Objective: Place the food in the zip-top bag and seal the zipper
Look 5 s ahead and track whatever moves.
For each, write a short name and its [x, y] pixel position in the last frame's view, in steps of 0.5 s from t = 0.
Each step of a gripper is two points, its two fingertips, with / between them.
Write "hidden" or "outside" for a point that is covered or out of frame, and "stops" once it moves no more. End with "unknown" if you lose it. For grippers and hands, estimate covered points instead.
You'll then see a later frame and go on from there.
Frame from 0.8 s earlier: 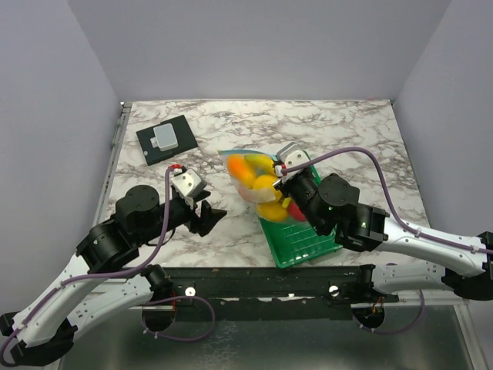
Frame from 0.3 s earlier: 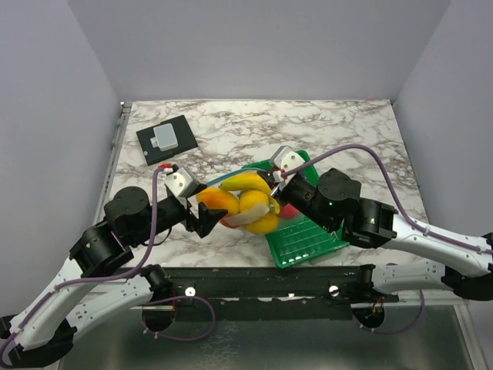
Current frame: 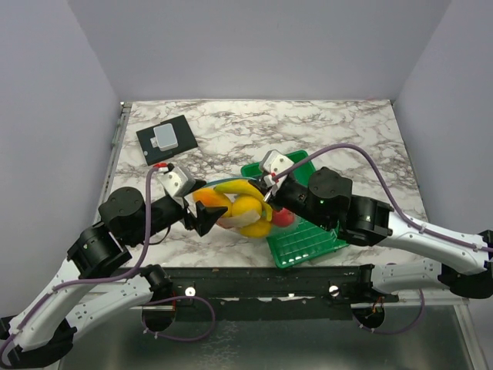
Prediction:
clear zip-top bag of toy fruit: [243, 207] [238, 224] [233, 229] [230, 233] [229, 229] [225, 222] [206, 203] [197, 190] [191, 179] [197, 185] [192, 190]
robot's left gripper: [207, 182]/[228, 206] [209, 182]/[229, 209] [224, 195]/[238, 223] [227, 201]/[236, 218] [233, 210]/[233, 210] [229, 201]/[229, 201] [211, 180]/[211, 180] [189, 163]/[189, 163] [192, 160]/[192, 160] [212, 169]/[212, 169] [217, 191]/[217, 191]
robot's right gripper: [250, 177]/[250, 177] [242, 196]/[242, 196] [237, 204]/[237, 204] [234, 207]/[234, 207] [231, 207]/[231, 207] [237, 192]/[240, 187] [255, 172]/[263, 165] [262, 175]/[269, 169] [267, 186]/[274, 181] [279, 189]/[287, 184] [283, 189]/[292, 185]

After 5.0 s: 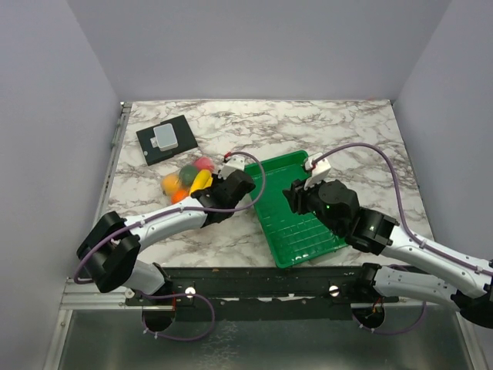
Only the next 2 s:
clear zip-top bag of toy fruit: [193, 190] [183, 200] [179, 209] stops
robot's left gripper: [218, 188]/[218, 188] [213, 208]/[215, 208] [214, 207]/[231, 209] [224, 187]/[251, 192] [207, 163]/[236, 165]
robot's right gripper: [283, 189]/[292, 185] [280, 191]/[293, 185] [276, 193]/[296, 185] [275, 191]/[299, 181] [290, 170]/[316, 165]

